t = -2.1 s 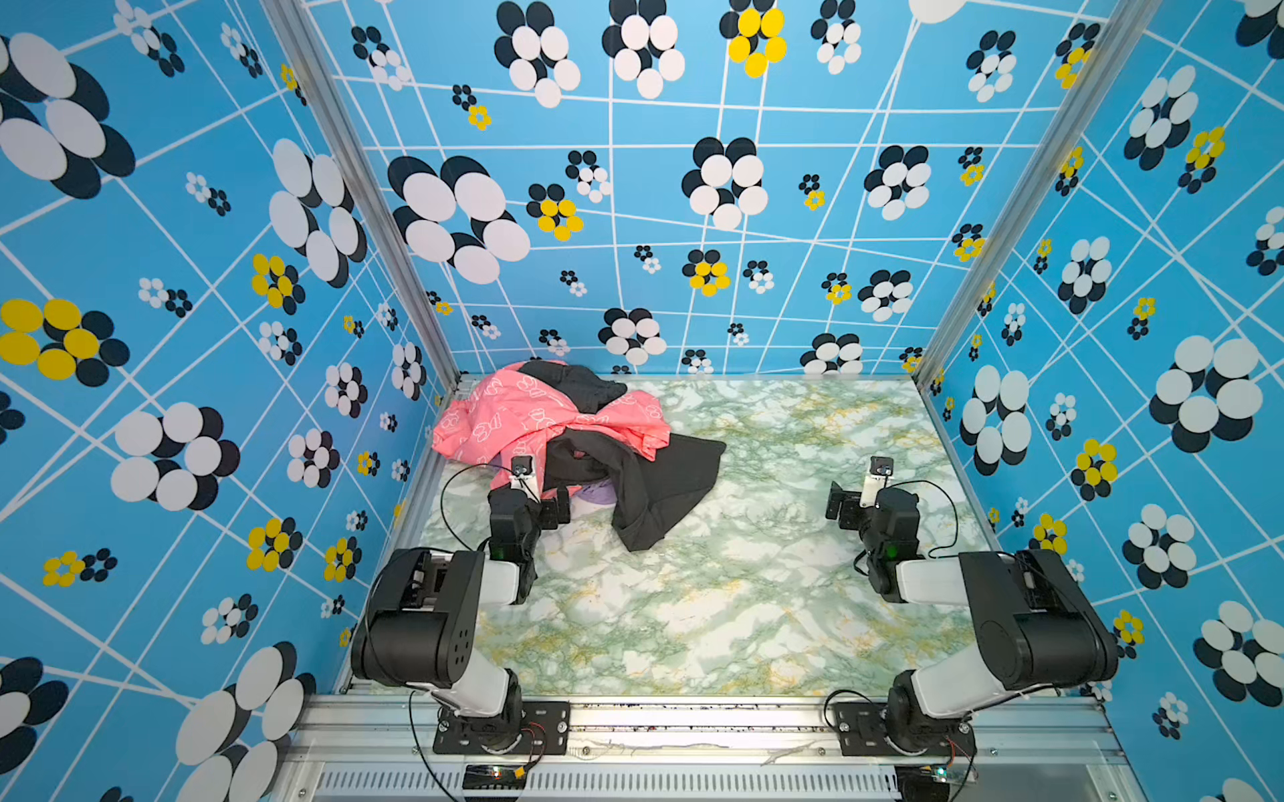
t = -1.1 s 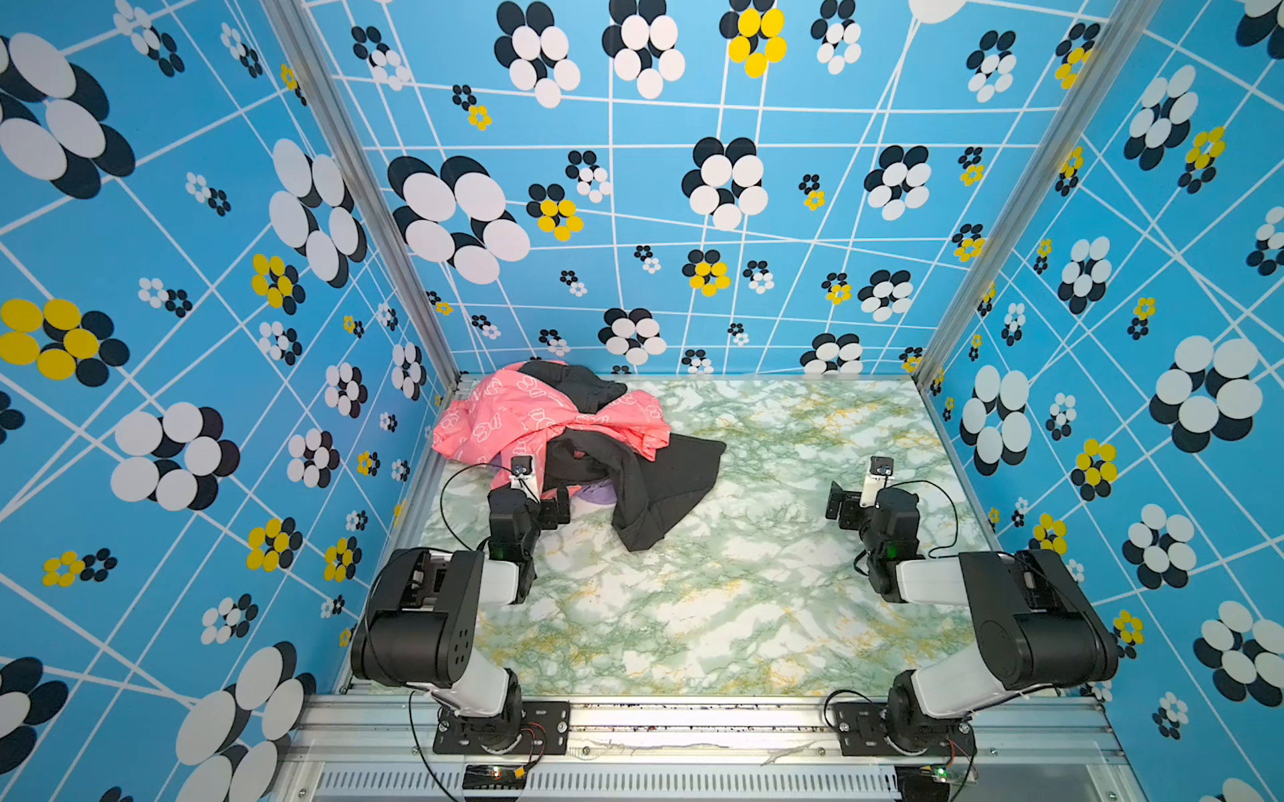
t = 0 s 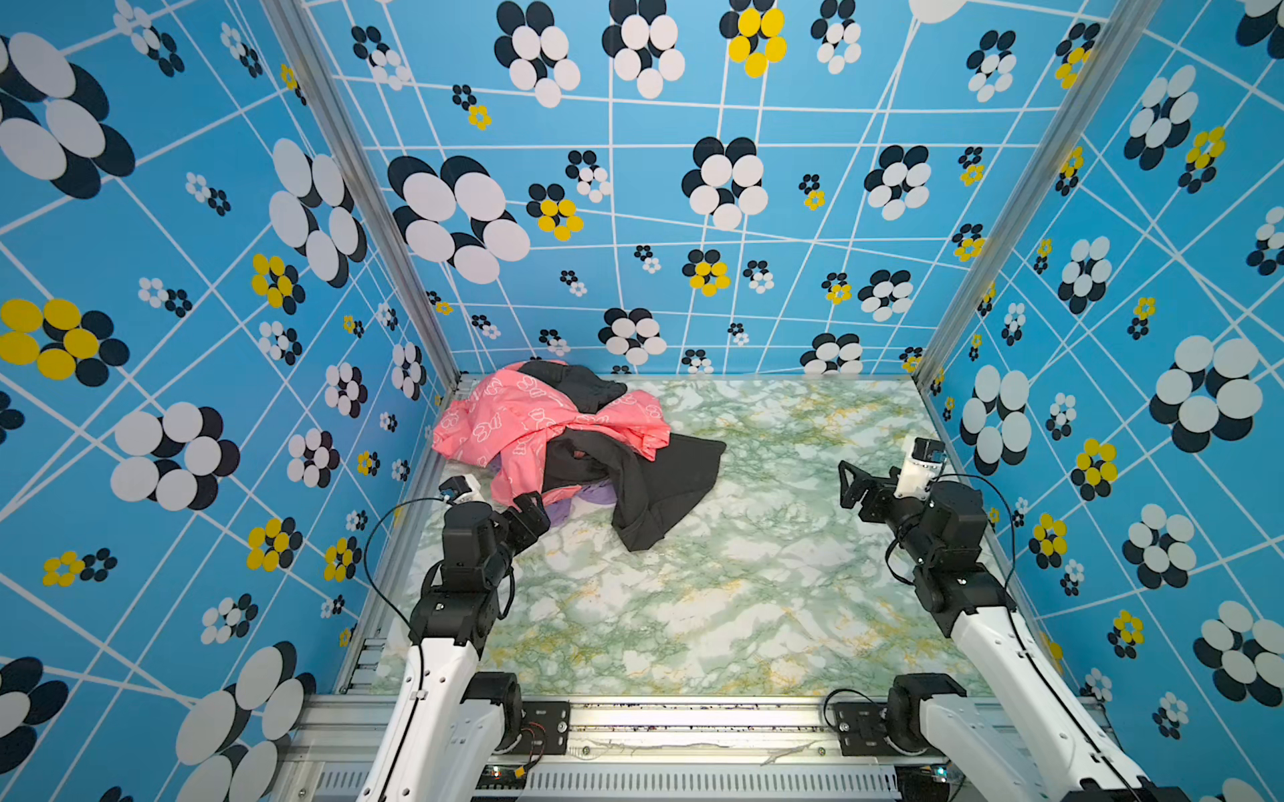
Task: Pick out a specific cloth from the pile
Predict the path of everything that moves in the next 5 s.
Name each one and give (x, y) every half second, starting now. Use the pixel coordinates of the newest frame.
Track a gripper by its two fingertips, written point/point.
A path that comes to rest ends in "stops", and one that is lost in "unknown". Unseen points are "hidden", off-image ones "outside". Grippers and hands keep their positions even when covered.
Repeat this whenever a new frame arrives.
purple cloth: (558, 479) (558, 479) (558, 479) (558, 479) (558, 479) (558, 478) (559, 463) (554, 445) (537, 441) (570, 470) (580, 505)
robot's left gripper: (500, 522)/(538, 496) (538, 563)/(549, 534) (549, 556)/(551, 531) (559, 541)/(559, 520) (564, 521)/(564, 513) (558, 514)/(558, 513) (542, 461)/(542, 460) (529, 391)/(530, 390) (502, 277)/(503, 276) (656, 407)/(662, 405) (591, 530)/(644, 527)

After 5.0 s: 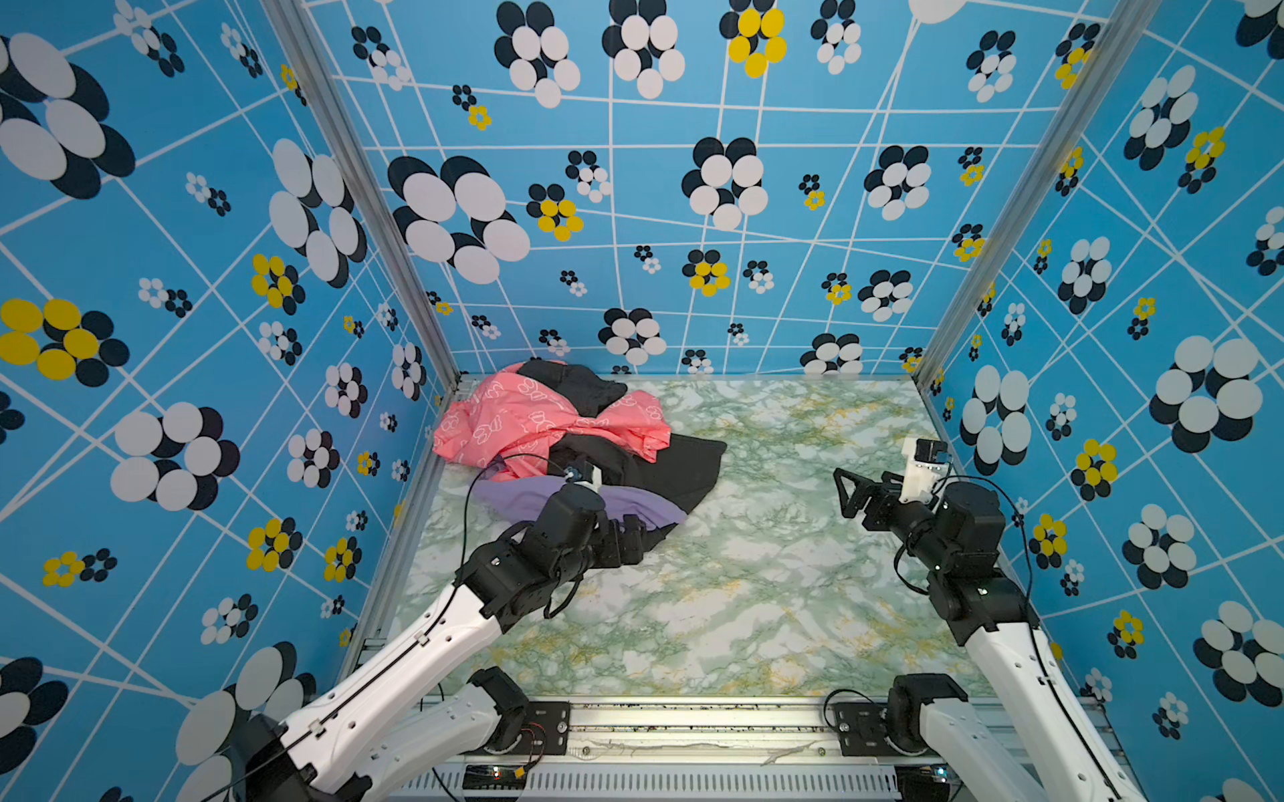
purple cloth: (580, 505) (578, 505) (576, 509) (576, 509) (578, 491) (555, 461) (550, 463) (634, 485) (701, 522) (712, 531) (712, 531)
robot's left gripper: (592, 530)/(644, 527) (531, 563)/(570, 532) (533, 557)/(557, 529) (552, 537)/(554, 534) (544, 495)/(545, 493) (528, 432)/(529, 431) (508, 356)/(510, 355) (668, 369)/(670, 369) (749, 470)/(777, 481) (613, 460)/(663, 464) (570, 499)/(619, 489)
robot's right gripper: (836, 472)/(882, 475) (831, 476)/(874, 475) (829, 478)/(871, 476) (824, 478)/(865, 478) (821, 477)/(861, 477) (822, 476)/(863, 476) (823, 476)/(863, 475) (823, 476)/(864, 475) (837, 470)/(882, 472) (794, 489)/(836, 481) (701, 526)/(738, 493)

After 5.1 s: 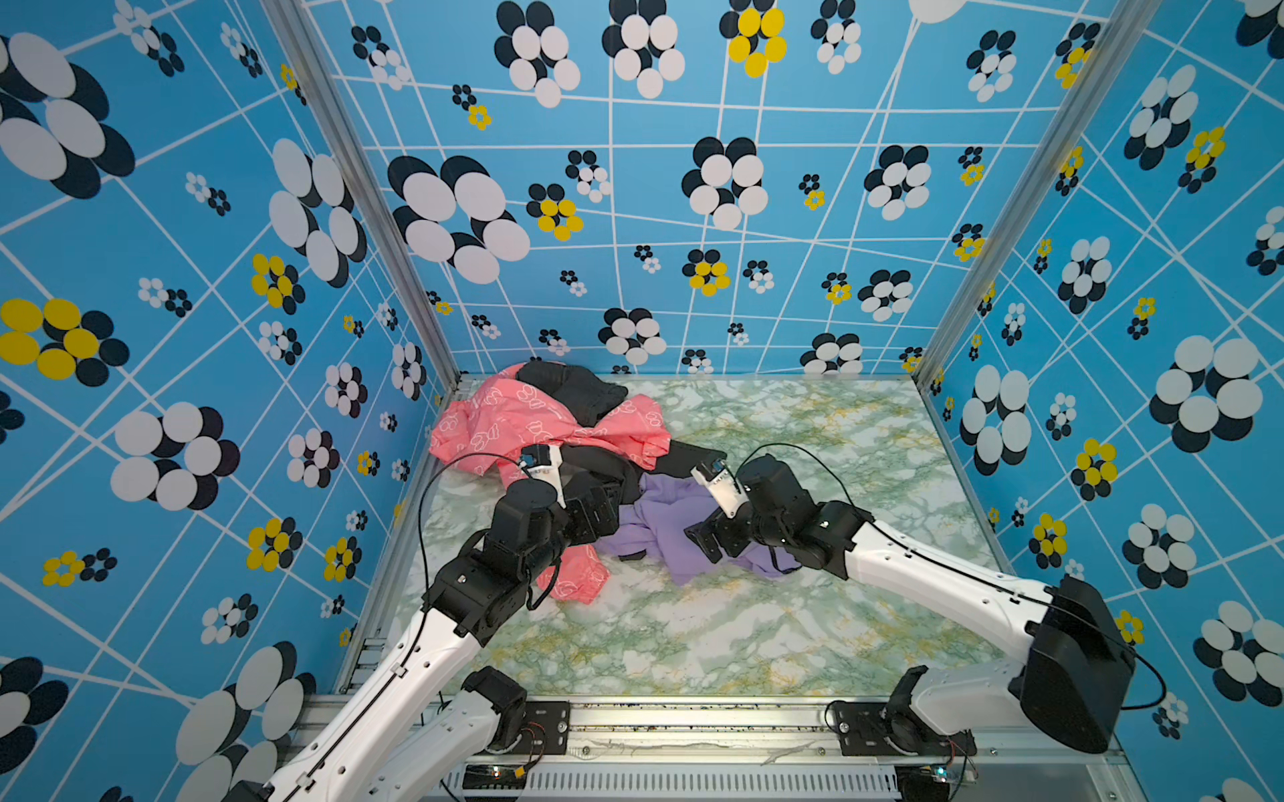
purple cloth: (712, 531) (707, 531) (702, 527) (719, 488) (776, 429) (825, 442) (845, 429) (846, 429) (843, 439) stops
robot's left gripper: (570, 499)/(619, 489) (564, 499)/(613, 488) (559, 500)/(607, 487) (555, 504)/(602, 490) (560, 504)/(606, 491) (590, 489)/(633, 494) (594, 487)/(636, 496) (594, 487)/(636, 496) (594, 488)/(636, 497) (589, 491)/(632, 499) (572, 497)/(619, 500)
robot's right gripper: (687, 532)/(723, 498) (660, 535)/(683, 518) (668, 529)/(670, 528) (712, 449)/(714, 448) (805, 385)/(808, 385) (864, 405)/(866, 405) (880, 354)/(882, 355) (877, 432)/(913, 447) (869, 402)/(914, 424) (839, 449)/(883, 466) (838, 466)/(882, 482)

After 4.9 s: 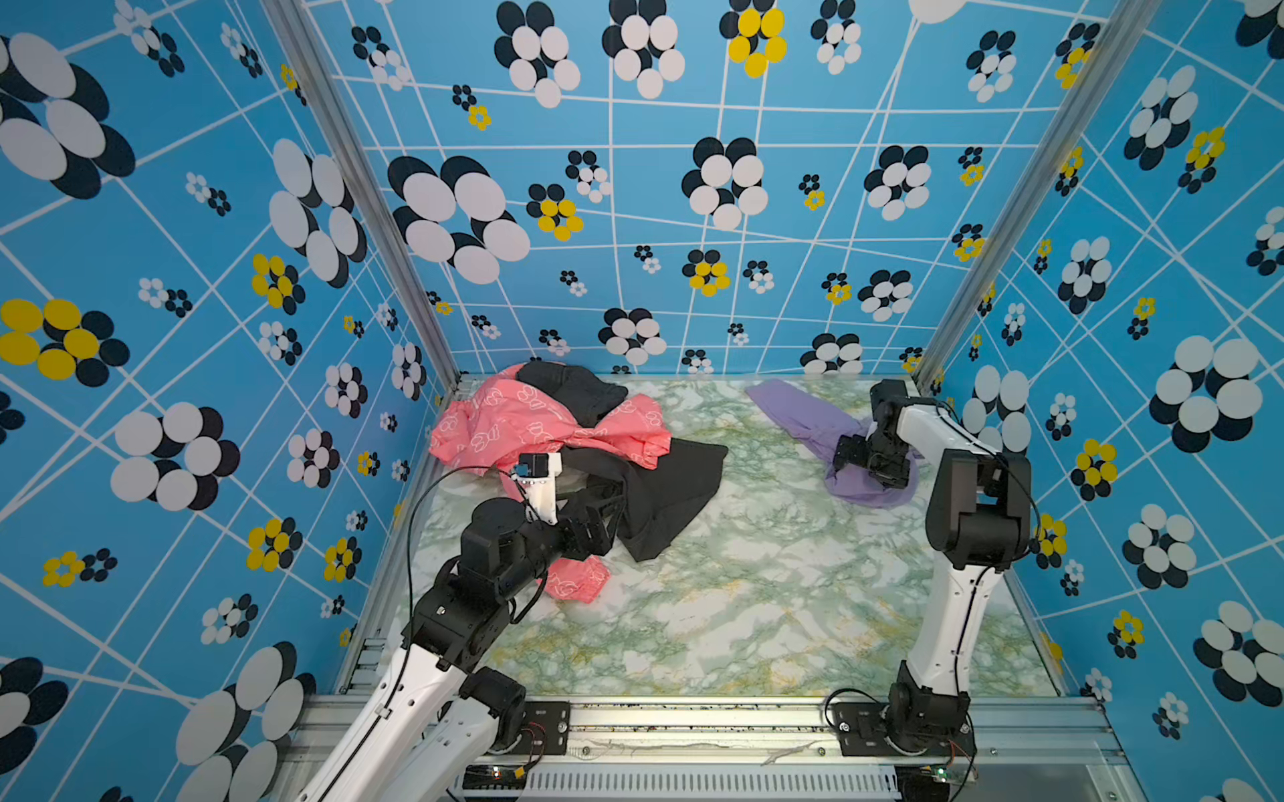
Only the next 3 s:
robot's left gripper: (577, 495)/(623, 500) (524, 493)/(579, 490) (485, 506)/(538, 492) (493, 502)/(544, 492) (511, 494)/(560, 493) (510, 481)/(559, 479) (510, 482)/(559, 481)
robot's right gripper: (838, 468)/(882, 484) (866, 397)/(914, 418) (875, 462)/(925, 481) (857, 481)/(905, 493) (829, 489)/(874, 491) stops

